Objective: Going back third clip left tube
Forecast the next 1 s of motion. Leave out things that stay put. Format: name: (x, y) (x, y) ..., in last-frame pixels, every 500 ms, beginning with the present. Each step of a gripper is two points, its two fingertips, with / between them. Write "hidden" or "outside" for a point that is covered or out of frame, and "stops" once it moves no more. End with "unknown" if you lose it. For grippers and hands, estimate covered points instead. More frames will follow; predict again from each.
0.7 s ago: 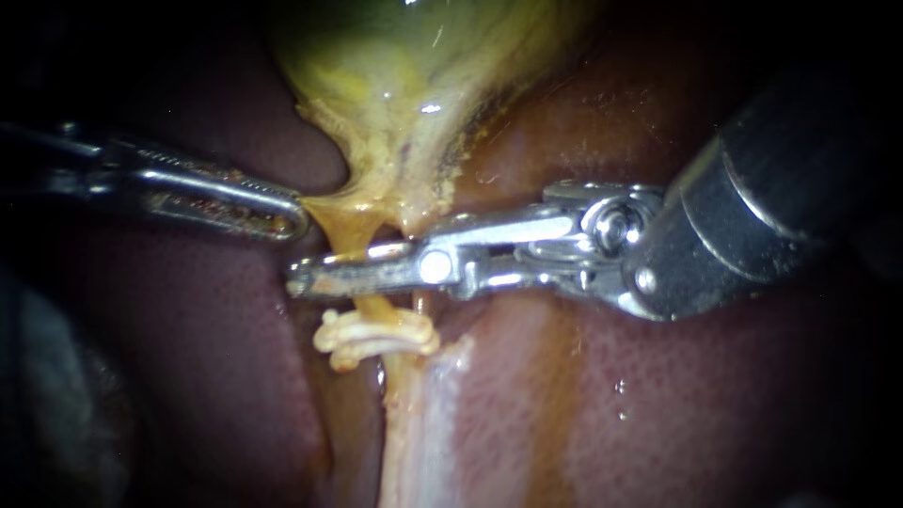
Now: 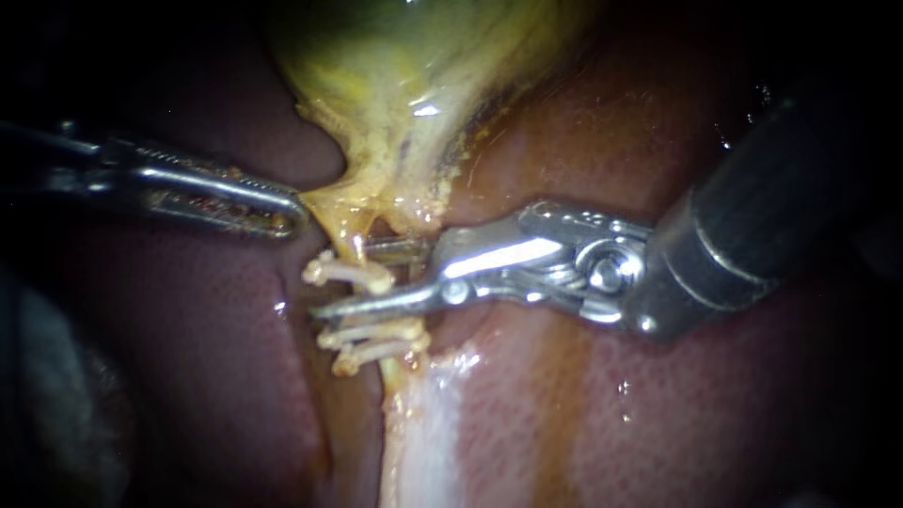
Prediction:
right gripper: (330, 250)/(313, 315) (410, 219)/(403, 307) (522, 235)/(527, 334)

